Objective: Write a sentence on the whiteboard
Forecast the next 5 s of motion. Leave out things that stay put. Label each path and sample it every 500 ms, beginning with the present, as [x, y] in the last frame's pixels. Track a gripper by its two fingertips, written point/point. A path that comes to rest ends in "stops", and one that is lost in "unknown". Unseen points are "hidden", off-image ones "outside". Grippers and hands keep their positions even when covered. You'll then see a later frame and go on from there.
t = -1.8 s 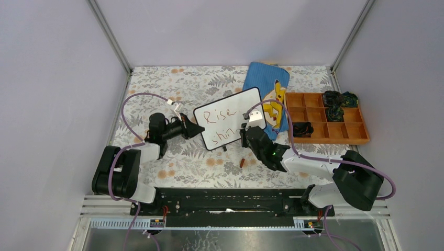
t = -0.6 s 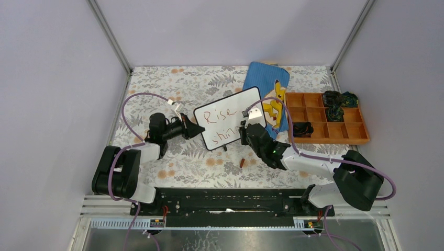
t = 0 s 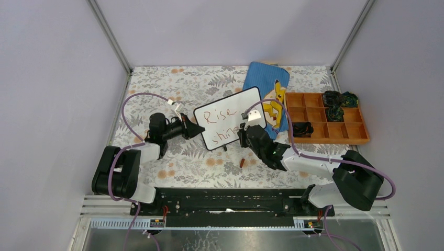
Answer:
white marker: [242, 133] [243, 134] [249, 132] [251, 132] [252, 135] [253, 134] [253, 132] stops
robot's right gripper: [239, 132]/[241, 132] [241, 134]/[242, 133] [247, 134]/[248, 133] [250, 129]/[252, 129] [251, 131]/[253, 131] [252, 132]/[254, 132] [251, 129]/[253, 129] [250, 127]/[252, 127] [250, 127]/[251, 127] [250, 129]/[252, 129] [254, 131]/[255, 131]

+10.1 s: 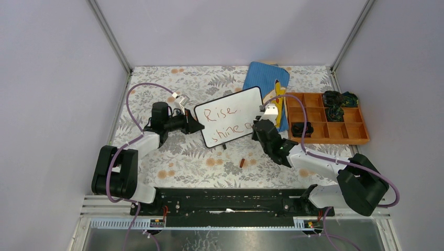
white marker: [256, 127] [257, 125] [259, 124] [259, 124] [260, 125] [262, 126] [266, 129] [271, 132] stops
robot's right gripper: [254, 126]/[256, 125] [256, 123]/[257, 123] [258, 122]/[259, 122] [258, 122]/[259, 122] [259, 124]/[261, 124] [260, 126]/[262, 126] [261, 126]/[263, 126] [268, 130]/[270, 130] [269, 128]/[270, 129] stops

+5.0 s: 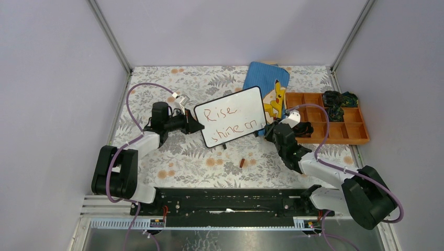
white marker: [271, 130] [270, 130] [270, 130] [271, 131] [273, 134] [275, 137] [276, 139] [275, 138] [275, 137] [277, 136] [282, 136]
robot's left gripper: [203, 125]/[203, 125] [203, 125]/[203, 125] [203, 125]/[203, 125] [203, 125]/[203, 125] [202, 125]/[203, 125] [201, 125]/[202, 126] [193, 129]/[199, 131] [185, 128]/[199, 131] [159, 125]/[177, 120] [158, 123]/[173, 116] [188, 142]/[203, 142]
robot's right gripper: [267, 126]/[268, 127] [266, 126]/[268, 127] [266, 126]/[268, 127] [267, 125]/[268, 125] [269, 123]/[270, 123] [272, 134]/[273, 134] [273, 137]/[274, 137] [274, 136]/[276, 136] [275, 136]/[276, 136] [271, 130]/[273, 130] [280, 133]/[281, 133]

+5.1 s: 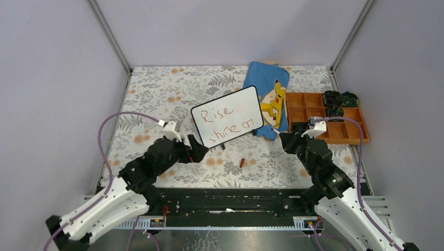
white marker: [283, 136] [288, 134] [292, 135] [293, 137] [294, 139] [296, 139] [297, 139] [297, 139] [297, 139] [297, 139] [290, 126]
red marker cap: [242, 163] [242, 163] [242, 163] hidden hidden [242, 163] [242, 163] [241, 163] [240, 163] [241, 163] [233, 143]
robot's left gripper: [191, 148]/[208, 149] [177, 132]/[197, 131] [211, 137]/[230, 145] [230, 158]/[248, 168] [239, 158]/[251, 164] [240, 157]/[247, 160] [239, 157]/[245, 160] [240, 158]/[243, 160] stops
robot's right gripper: [281, 134]/[282, 134] [286, 132]/[288, 132] [291, 132]/[292, 133] [293, 134]/[295, 134] [292, 135]/[294, 136] [294, 135]/[296, 135] stops

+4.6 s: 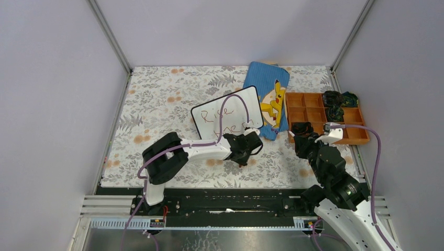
white marker: [297, 139] [288, 123] [279, 107] [260, 105] [227, 125] [214, 128] [209, 125] [203, 121] [197, 117] stops
red marker cap: [241, 163] [231, 139] [222, 115] [209, 97] [193, 88] [185, 87] [181, 88] [180, 91] [178, 93] stops
robot's left gripper: [239, 159]/[243, 161] [239, 161]/[240, 161] [234, 127]/[235, 128] [204, 77]/[205, 76] [186, 70]/[186, 70] [182, 86]/[182, 86] [177, 80]/[177, 80] [175, 84]/[175, 83] [175, 85]/[174, 85] stops
robot's right gripper: [296, 136]/[297, 136] [296, 136]/[297, 136] [290, 120]/[292, 121] [243, 93]/[245, 92] [211, 123]/[213, 121] [225, 121]/[227, 120] [204, 123]/[206, 122] [194, 120]/[196, 119] [195, 115]/[197, 114] stops

